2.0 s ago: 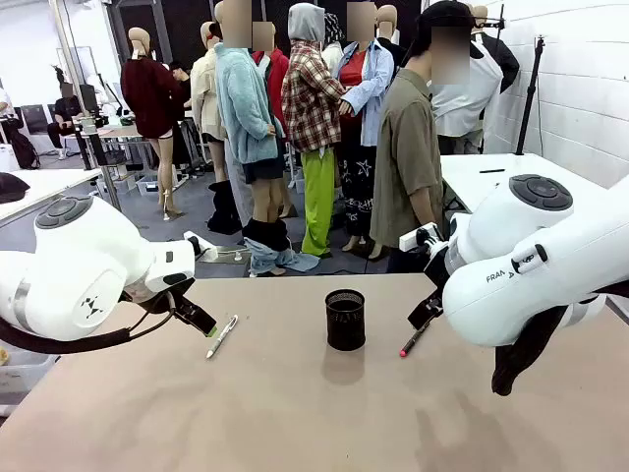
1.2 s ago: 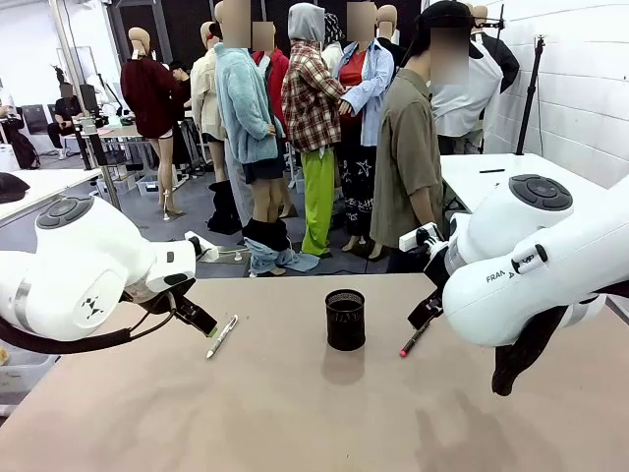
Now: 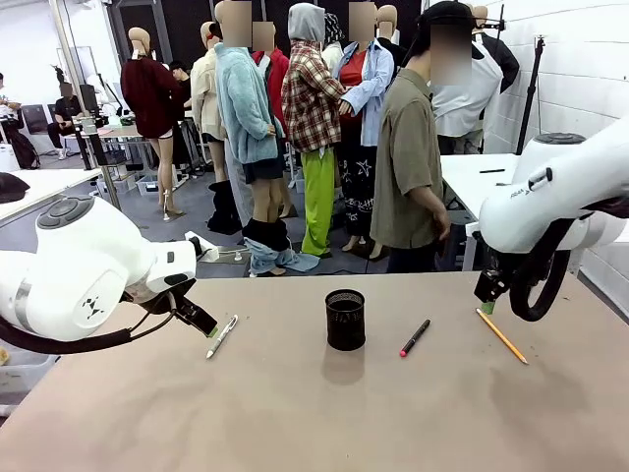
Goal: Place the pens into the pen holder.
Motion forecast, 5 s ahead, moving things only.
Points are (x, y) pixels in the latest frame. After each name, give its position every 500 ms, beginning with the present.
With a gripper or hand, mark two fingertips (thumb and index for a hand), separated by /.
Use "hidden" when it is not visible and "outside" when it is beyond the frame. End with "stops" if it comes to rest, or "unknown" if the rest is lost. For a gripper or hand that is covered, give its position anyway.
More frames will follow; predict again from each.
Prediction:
yellow pencil: (502, 336) (502, 336) (502, 336) (502, 336) (496, 338) (480, 324) (445, 294) (377, 253) (343, 255) (334, 269) (337, 279)
hand on the left: (449, 230)/(441, 240) (480, 208)/(481, 217) (511, 187)/(520, 194) (511, 177)/(520, 182) (472, 154)/(475, 161) (474, 150)/(478, 157) outside outside outside outside outside
robot's right gripper: (524, 300)/(488, 311) (520, 314)/(485, 324) (510, 323)/(476, 332) (502, 332)/(480, 338) (493, 336)/(489, 337) (477, 325)/(475, 325) (439, 291)/(437, 292) (373, 250)/(373, 251) (340, 248)/(340, 249) (330, 262)/(329, 263) (334, 275)/(334, 276)

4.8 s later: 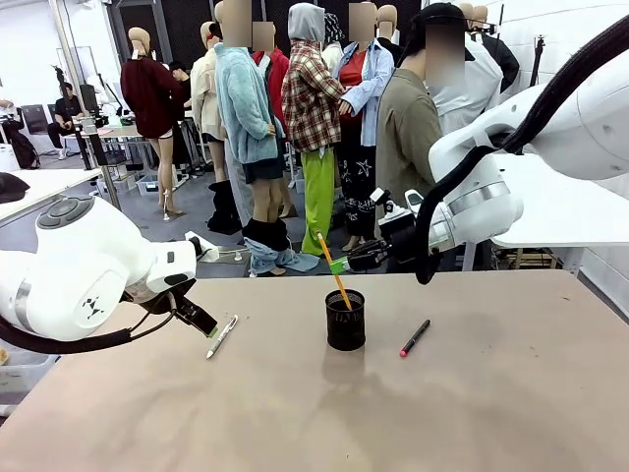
yellow pencil: (336, 275) (339, 285) (336, 303) stops
hand on the left: outside outside outside (481, 145)/(486, 150) (474, 156)/(480, 162) outside outside outside (335, 253)/(330, 261) (327, 265)/(323, 274) (317, 274)/(313, 285)
robot's right gripper: (332, 269)/(332, 270) (335, 277)/(334, 279) (348, 275)/(342, 283) (414, 260)/(403, 271) (458, 287)/(440, 300) (464, 294)/(446, 307) (435, 307)/(407, 309) (434, 315)/(405, 315) (433, 334)/(402, 330) (424, 338)/(394, 332) (425, 341)/(396, 336)

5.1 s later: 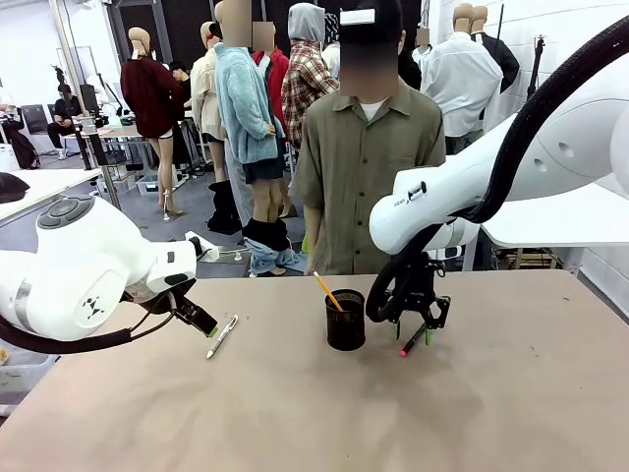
black pen with pink end: (415, 338) (411, 338) (411, 334) (415, 325) (420, 315) (418, 305) (430, 299) (513, 293) (530, 280) (507, 252) (419, 234)
shorter yellow pencil: hidden hidden (353, 234) (354, 232) (355, 231) (356, 227) (347, 230) (343, 260) (344, 300) (344, 317) (344, 317)
blue marker: hidden hidden (358, 233) (359, 233) (360, 232) (360, 229) (353, 232) (348, 262) (346, 304) (345, 321) (345, 321)
hand on the right: outside outside (345, 221)/(348, 232) (346, 221)/(349, 231) (347, 221)/(349, 231) (346, 218)/(350, 225) (335, 220)/(340, 228) (329, 245)/(335, 254) (330, 255)/(336, 271) (348, 229)/(353, 231) outside
robot's right gripper: (426, 343)/(397, 337) (421, 345)/(401, 341) (416, 342)/(411, 341) (454, 328)/(449, 328) (445, 315)/(441, 317) (425, 312)/(424, 314) (417, 305)/(417, 307) (538, 306)/(539, 307) (548, 302)/(549, 303) (500, 262)/(501, 262) (412, 240)/(410, 240)

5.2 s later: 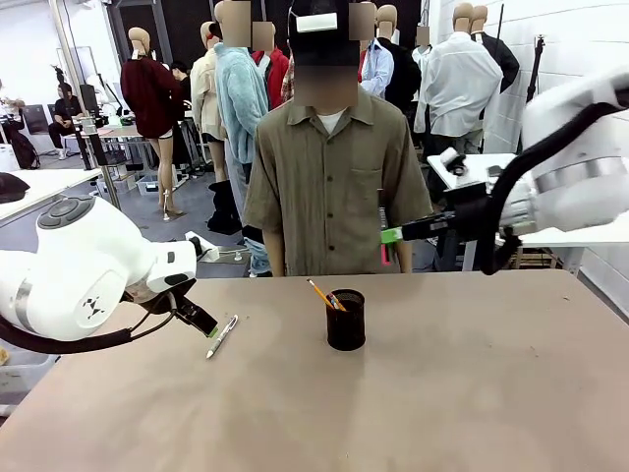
black pen with pink end: (383, 227) (365, 238) (351, 247) (344, 259) (338, 274) (342, 298) (344, 310) stops
robot's left gripper: (213, 333)/(183, 314) (213, 333)/(183, 314) (213, 333)/(183, 314) (213, 333)/(183, 314) (213, 333)/(183, 314) (213, 333)/(183, 314) (213, 333)/(183, 314) (213, 333)/(183, 314) (213, 333)/(184, 314) (215, 335)/(186, 317) (238, 324)/(209, 312)
robot's right gripper: (381, 239)/(379, 240) (374, 243)/(373, 243) (352, 258)/(351, 260) (347, 265)/(346, 267) (340, 283)/(340, 285) (341, 291)/(342, 294) (348, 283)/(350, 293) (416, 257)/(415, 267) (436, 267)/(433, 276) stops

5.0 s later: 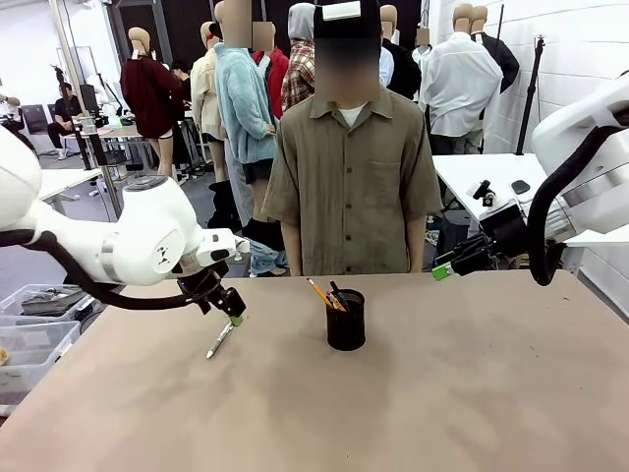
white pen: (222, 336) (221, 336) (220, 336) (219, 336) (235, 311) (251, 285) (269, 265) (289, 254) (309, 242) (328, 251) (347, 264)
robot's left gripper: (238, 324)/(209, 312) (239, 334)/(211, 325) (234, 338)/(215, 332) (224, 338)/(219, 336) (228, 329)/(225, 327) (249, 297)/(247, 295) (270, 264)/(270, 262) (286, 252)/(286, 250) (306, 245)/(306, 243) (340, 237)/(341, 235) (360, 255)/(361, 253)

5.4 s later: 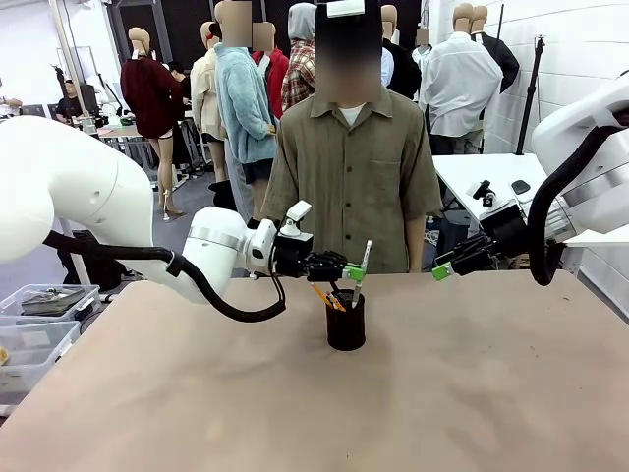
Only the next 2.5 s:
white pen: (362, 274) (357, 294) (350, 315) stops
robot's left gripper: (365, 274)/(366, 272) (365, 284)/(366, 282) (358, 281)/(362, 272) (316, 238)/(317, 230) (242, 263)/(236, 258) (203, 292)/(193, 290)

